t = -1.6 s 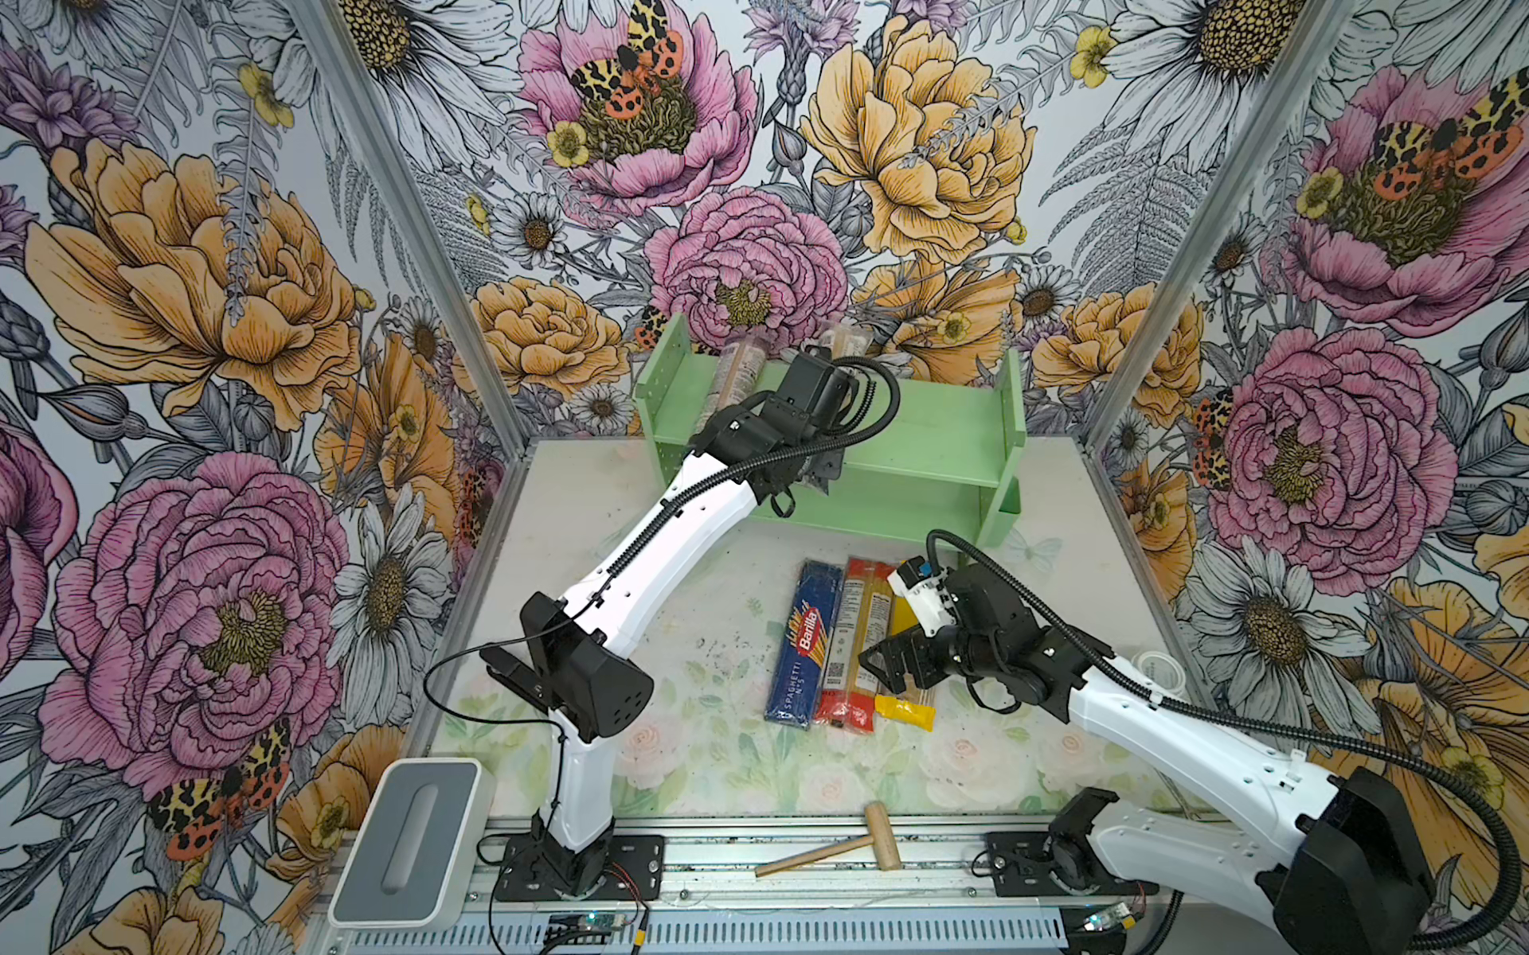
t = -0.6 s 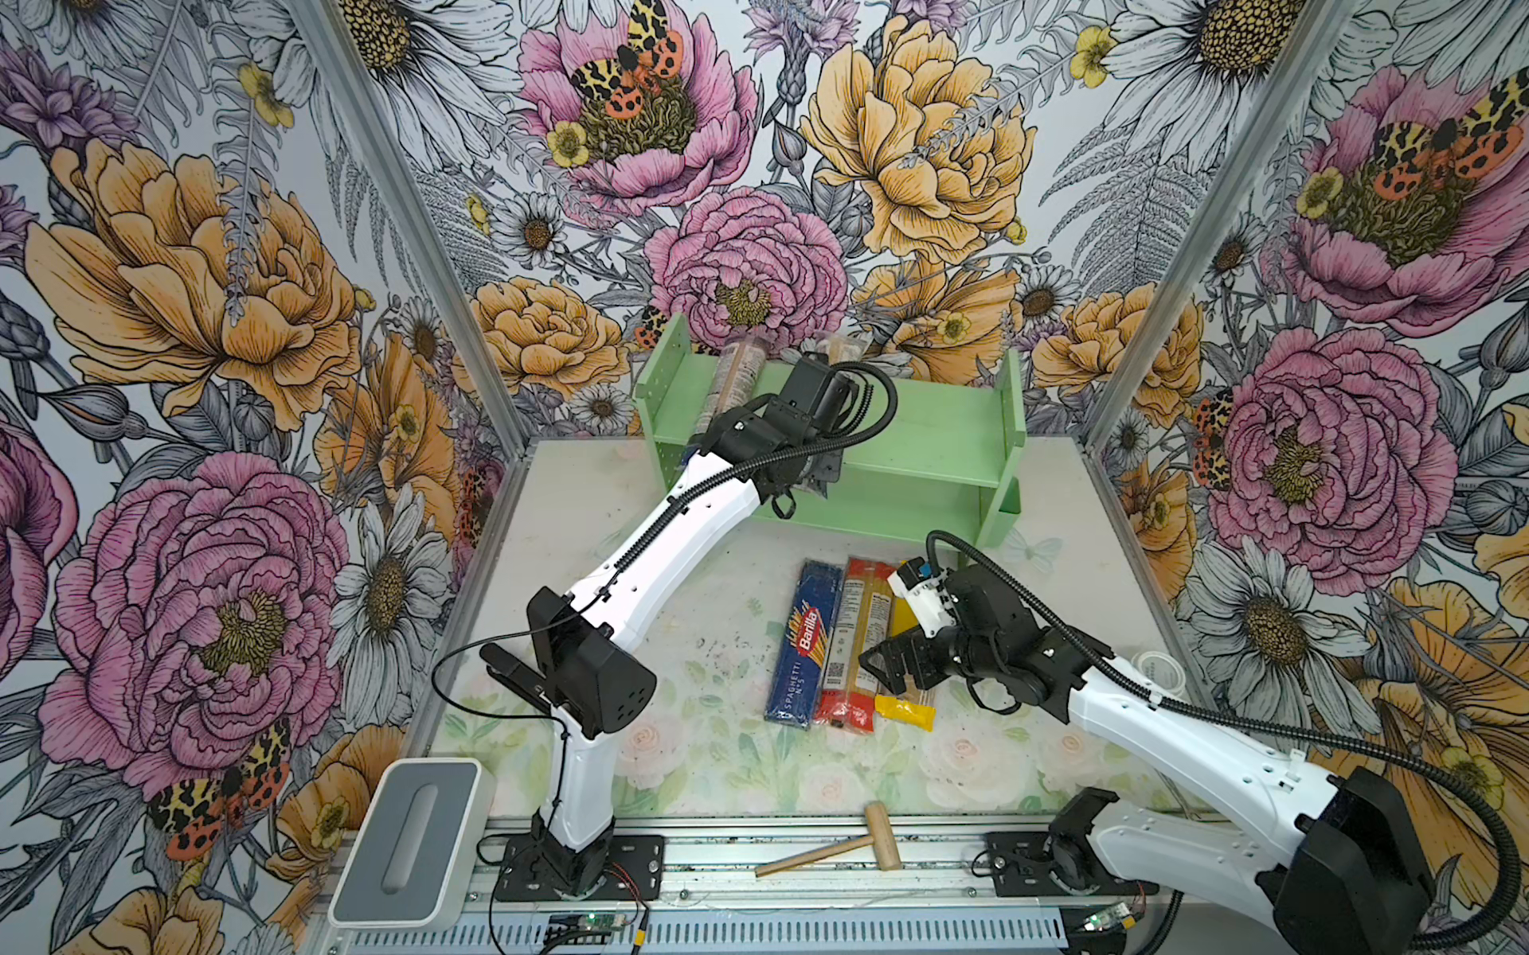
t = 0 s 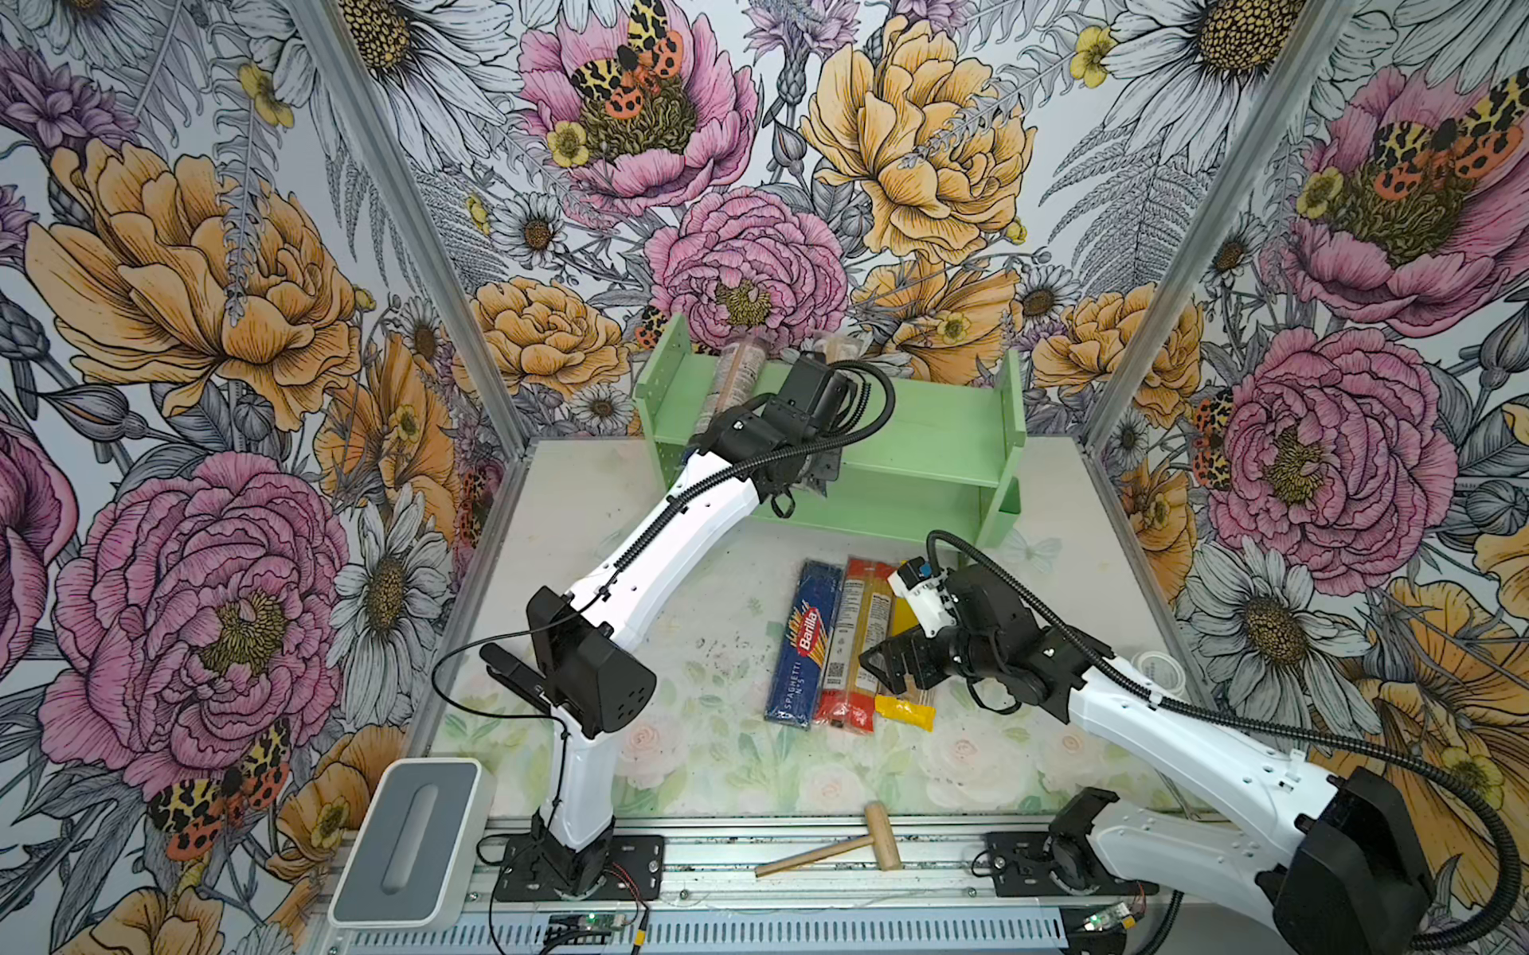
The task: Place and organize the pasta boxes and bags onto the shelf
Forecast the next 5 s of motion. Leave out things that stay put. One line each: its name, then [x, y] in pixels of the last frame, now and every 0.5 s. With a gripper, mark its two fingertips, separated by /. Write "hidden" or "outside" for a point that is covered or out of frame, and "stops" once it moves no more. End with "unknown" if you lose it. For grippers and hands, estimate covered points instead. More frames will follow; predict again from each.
robot's left gripper: [799, 442]/[821, 445] [798, 442]/[821, 444] [799, 439]/[822, 442] [797, 436]/[823, 439] [793, 436]/[829, 439] [784, 431]/[838, 435] [771, 417]/[841, 420] [772, 414]/[846, 420] [777, 449]/[849, 462] [754, 495]/[826, 504] [756, 539]/[826, 545]

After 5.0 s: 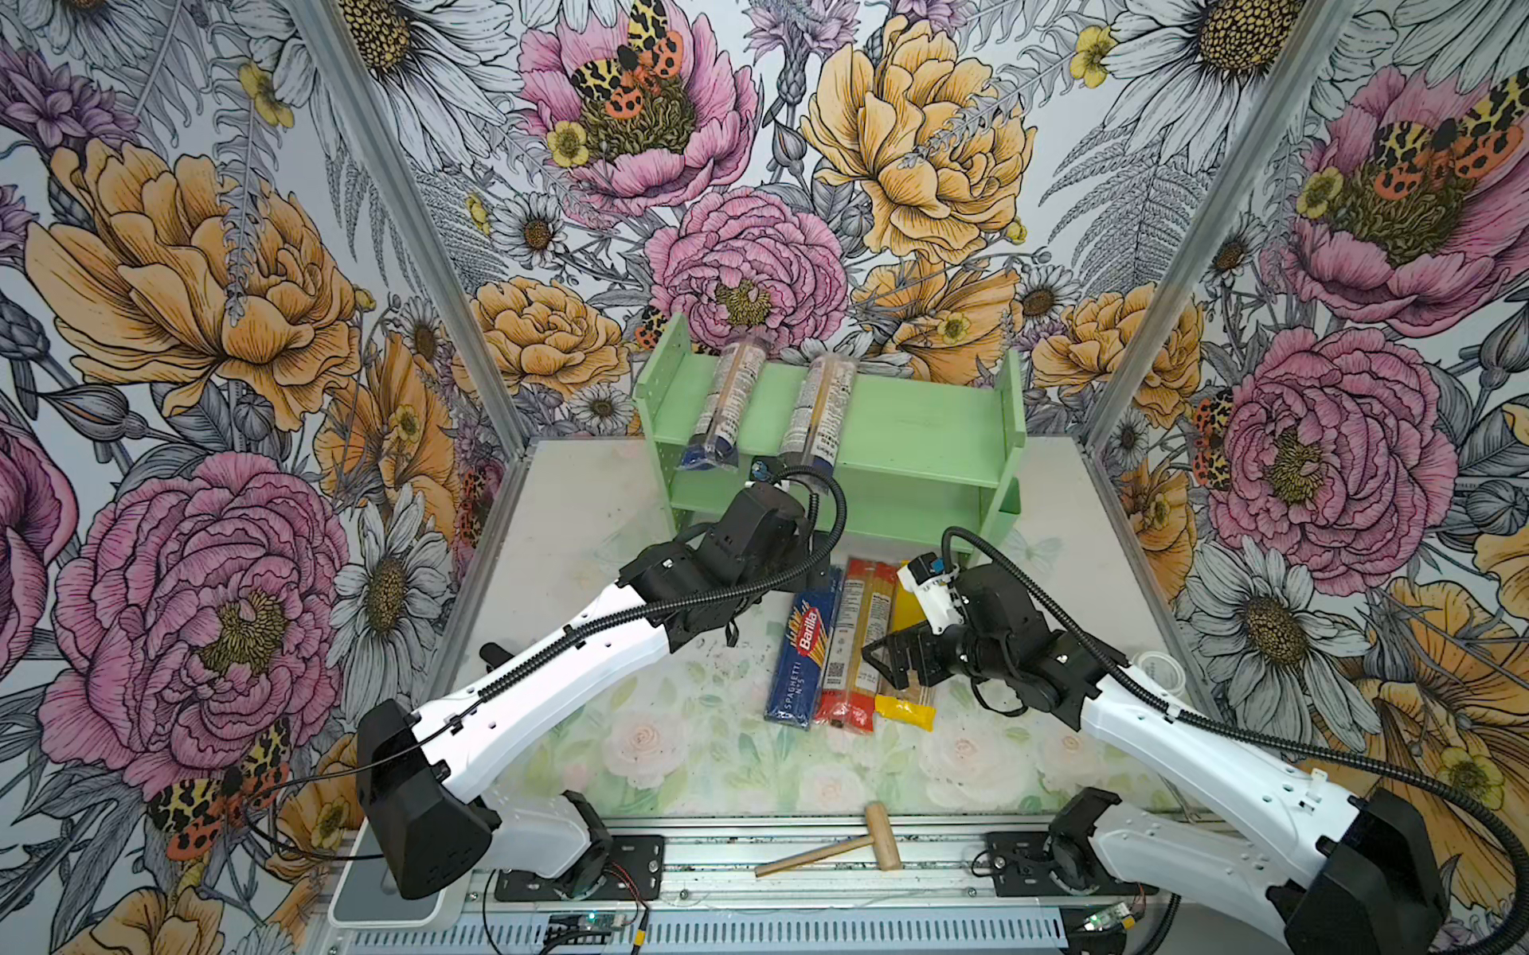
robot's left gripper: [756, 539]/[826, 545] [744, 575]/[812, 579] [731, 609]/[796, 614] [724, 639]/[786, 643] [723, 653]/[781, 653] [731, 665]/[782, 658] [715, 662]/[764, 651] [705, 665]/[751, 651] [691, 672]/[737, 652] stops
robot's right gripper: [864, 652]/[912, 634] [865, 648]/[916, 633] [856, 656]/[908, 642] [836, 677]/[888, 658] [826, 682]/[877, 661] [824, 686]/[876, 664] [802, 680]/[855, 660] [775, 673]/[832, 661] [764, 677]/[825, 673] [760, 687]/[821, 685] [769, 686]/[817, 684]

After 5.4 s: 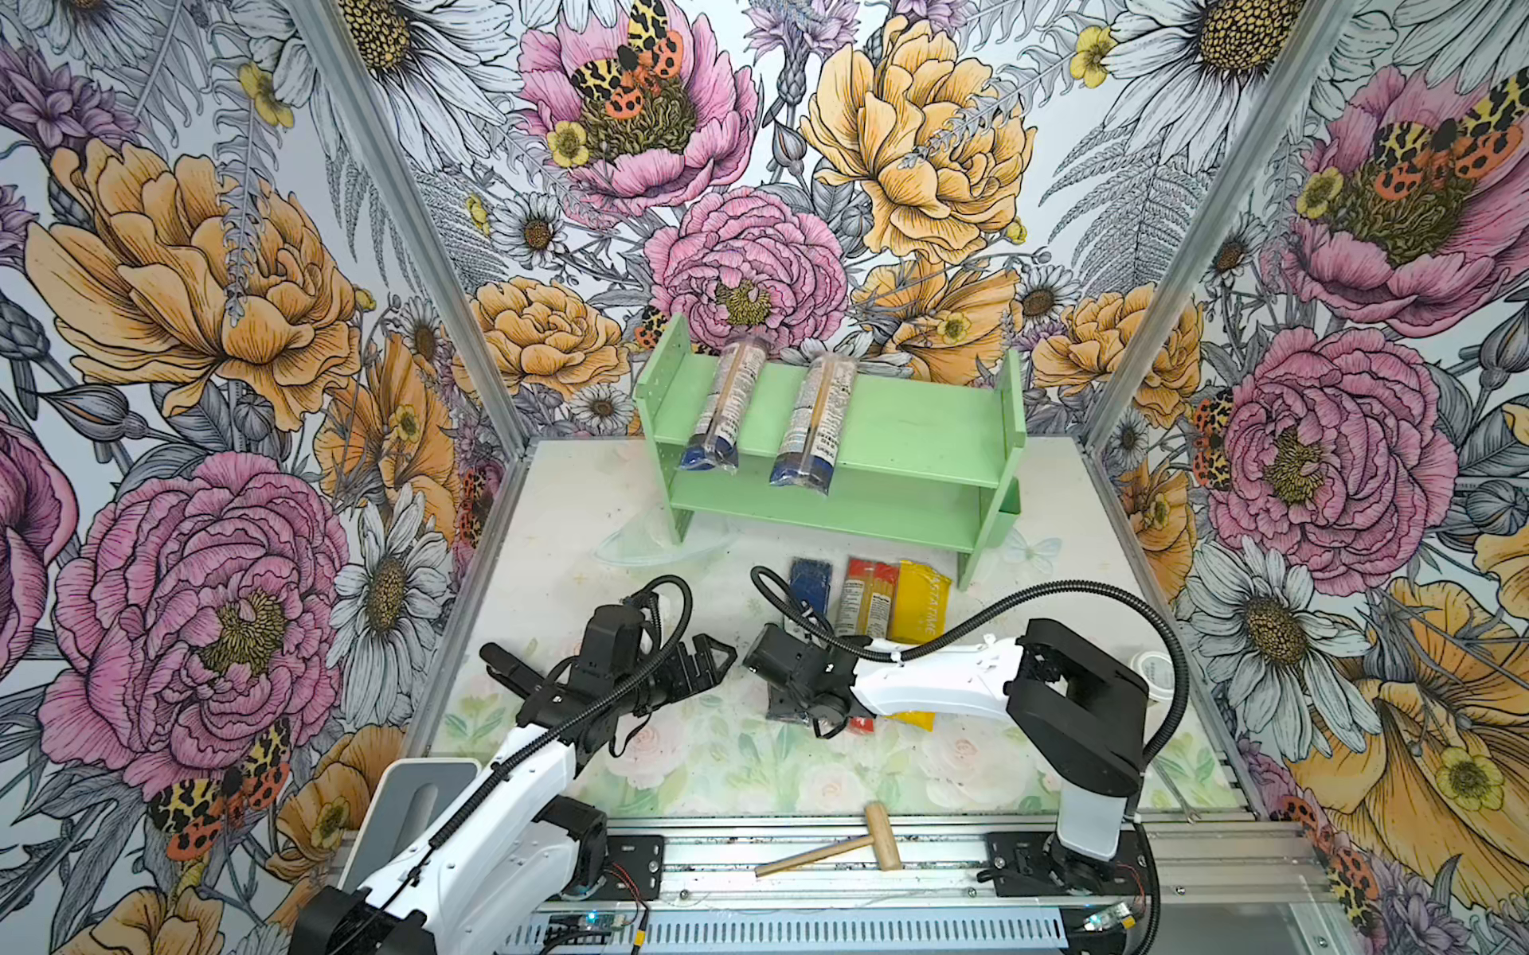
blue Barilla pasta box: [798, 640] [794, 640] [791, 640] [789, 638] [788, 637] [787, 635] [793, 638] [804, 647] [817, 652] [833, 649] [871, 641]
robot's right gripper: [777, 684]/[812, 681] [788, 679]/[813, 674] [786, 679]/[819, 671] [775, 685]/[817, 674] [783, 682]/[810, 675] [786, 677]/[809, 671] [791, 680]/[812, 673] [807, 687]/[829, 679] [822, 688]/[844, 679] [841, 690]/[863, 680] [877, 681]/[899, 672]

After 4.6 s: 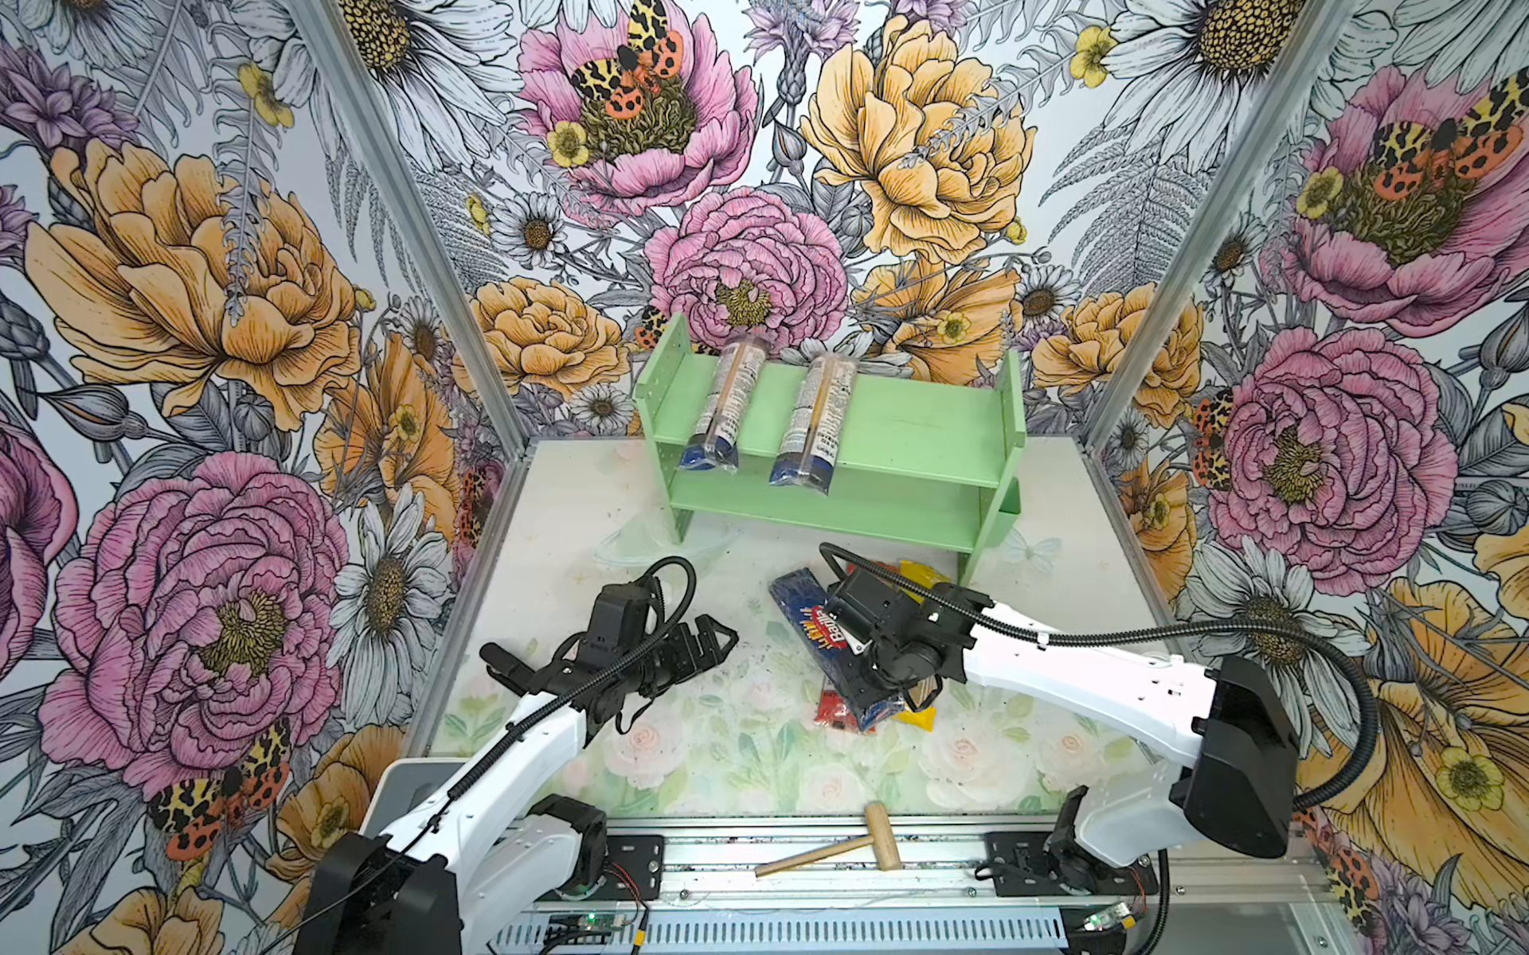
blue Barilla pasta box: [836, 647] [877, 640] [929, 623] [965, 585] [982, 527] [990, 467] [981, 420] [972, 391] [966, 385] [960, 387] [953, 395]
robot's right gripper: [844, 688]/[866, 678] [884, 682]/[907, 674] [934, 669]/[960, 660] [966, 635]/[994, 630] [979, 580]/[1008, 579] [980, 515]/[1010, 517] [962, 466]/[990, 471] [947, 431]/[973, 437] [951, 417]/[977, 425] [939, 423]/[964, 431] [932, 432]/[957, 440]

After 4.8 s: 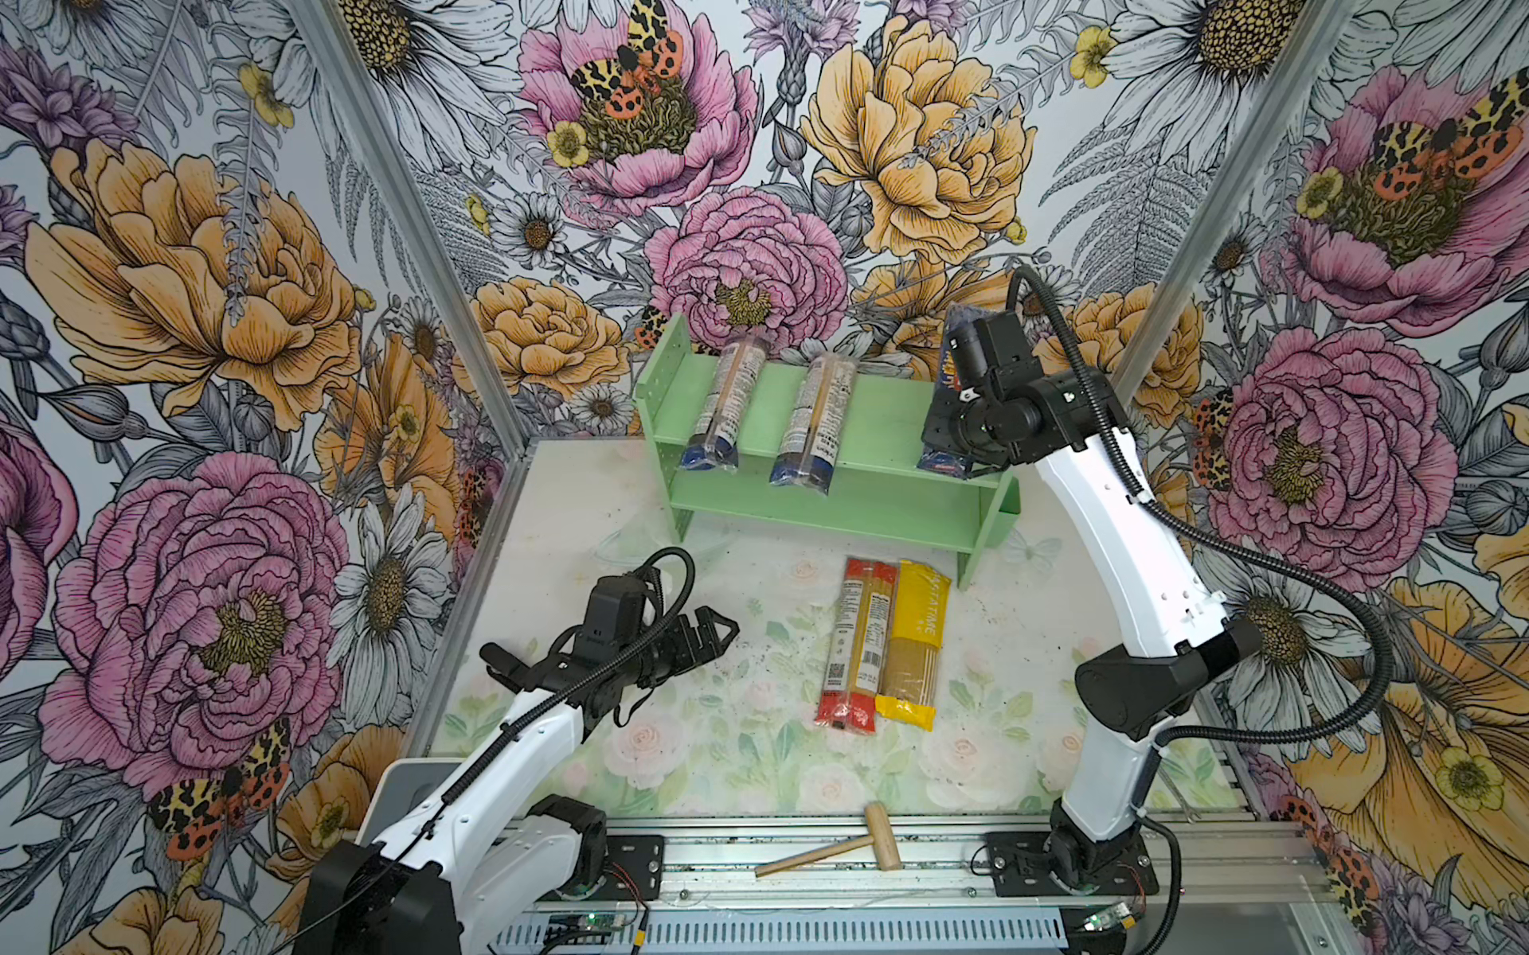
blue Barilla pasta box: [956, 392] [950, 400] [945, 408] [940, 415] [938, 419] stops
robot's right gripper: [936, 426]/[961, 434] [930, 437]/[954, 445] [927, 441]/[951, 449] [920, 448]/[945, 456] stops

